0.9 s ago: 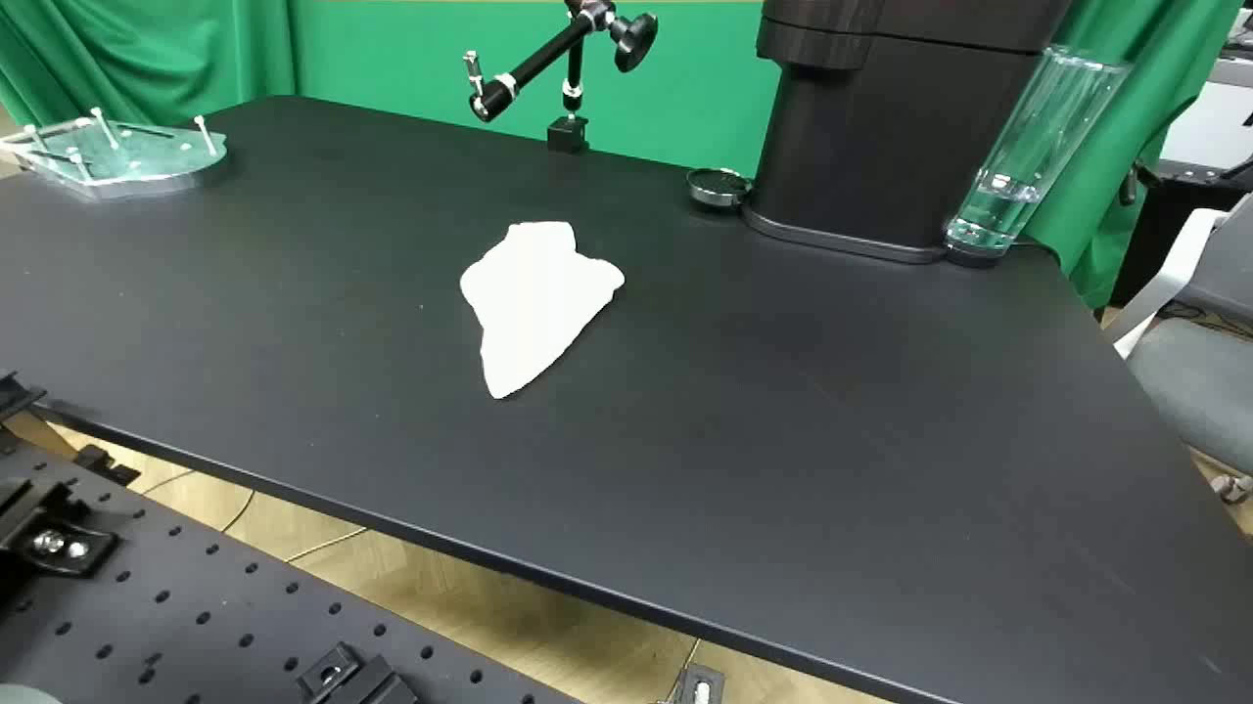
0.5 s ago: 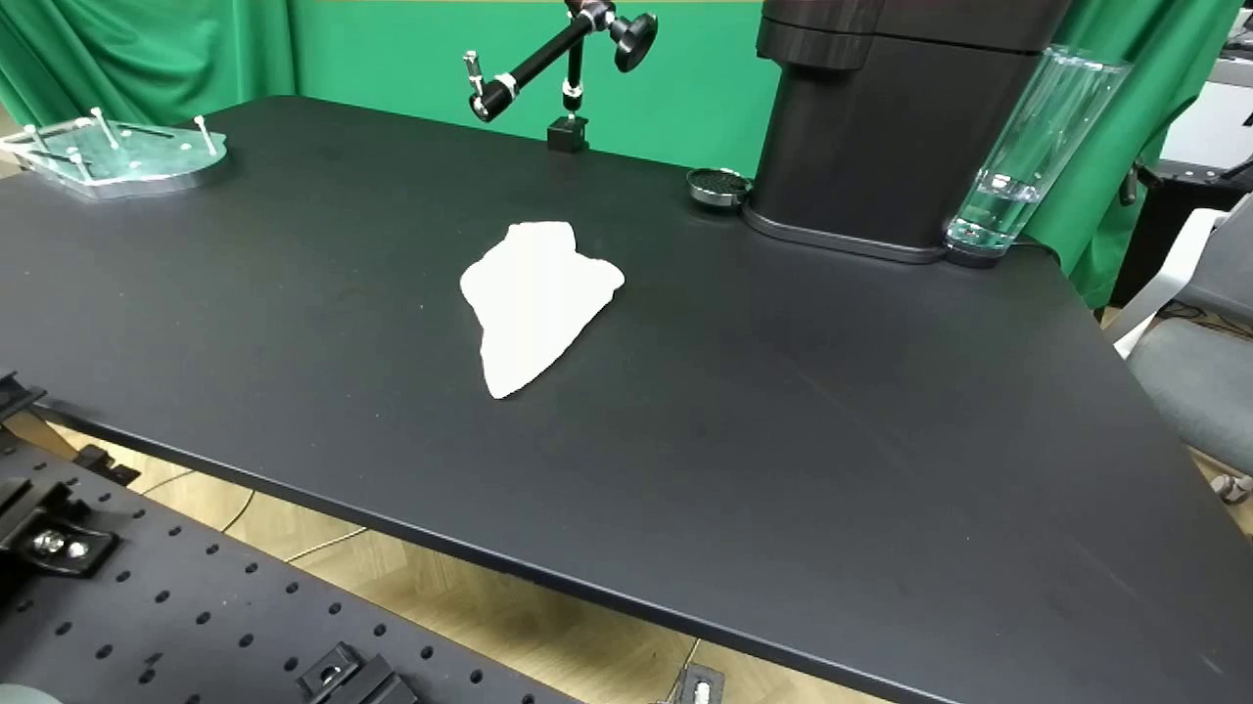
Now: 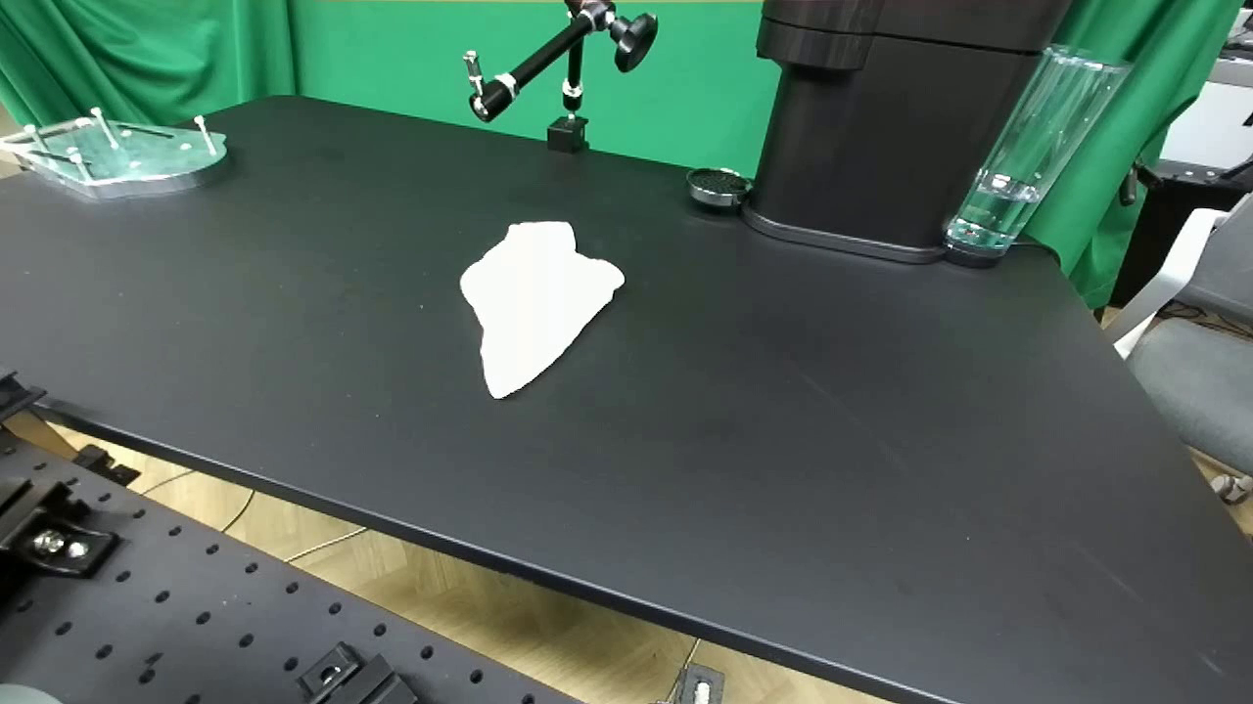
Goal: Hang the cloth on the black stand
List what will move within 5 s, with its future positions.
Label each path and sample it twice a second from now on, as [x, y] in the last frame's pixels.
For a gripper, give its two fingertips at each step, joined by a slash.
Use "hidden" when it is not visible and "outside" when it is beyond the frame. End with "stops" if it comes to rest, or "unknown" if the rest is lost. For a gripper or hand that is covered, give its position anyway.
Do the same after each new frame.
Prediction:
white cloth: [536, 301] [536, 301] [536, 301] [536, 301] [536, 301] [536, 301] [537, 302] [538, 303] [540, 291] [549, 202] [539, 109]
gripper: outside outside [607, 80]/[486, 80] [582, 153]/[467, 151] [597, 205]/[492, 205] [575, 273]/[480, 265] [591, 276]/[505, 266] [583, 292]/[535, 286] [566, 269]/[563, 268] [579, 163]/[578, 163] [542, 17]/[541, 17]

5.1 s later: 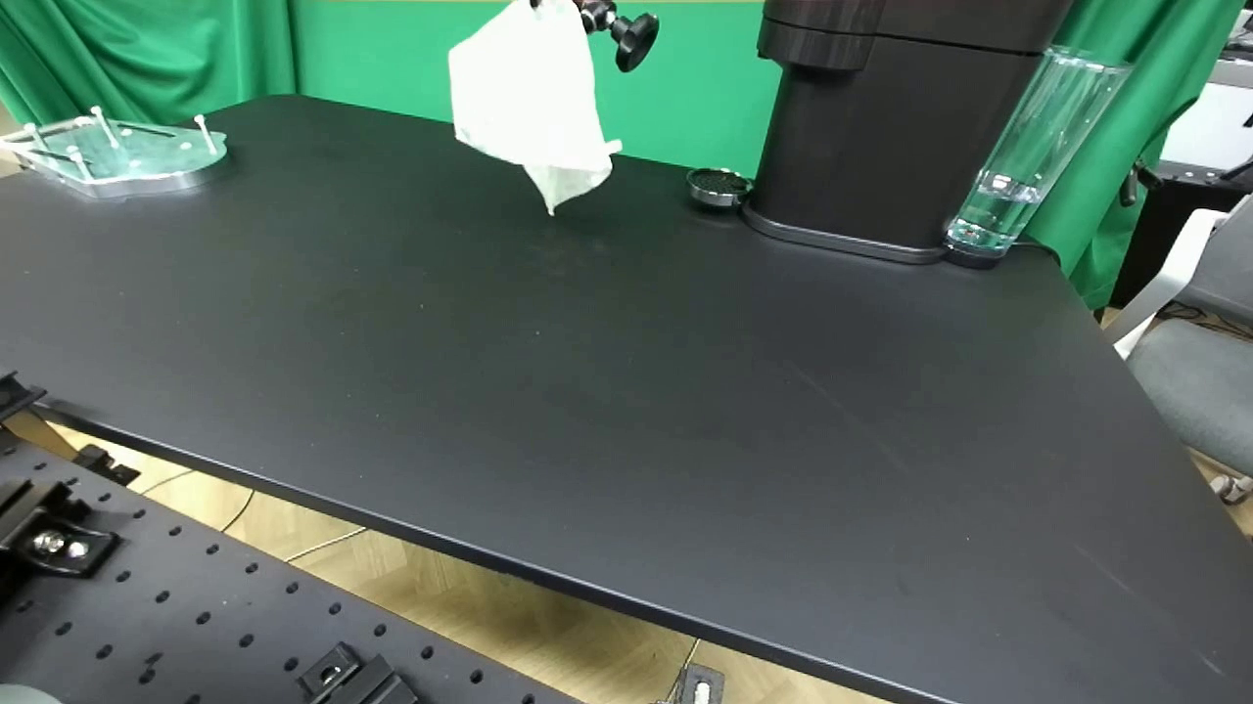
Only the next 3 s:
white cloth: [531, 96] [494, 56] [482, 68] [483, 104] [481, 126] stops
gripper: [530, 2]/[529, 2] outside outside [475, 26]/[474, 26] [498, 60]/[476, 57] [526, 55]/[465, 47] [534, 20]/[455, 10]

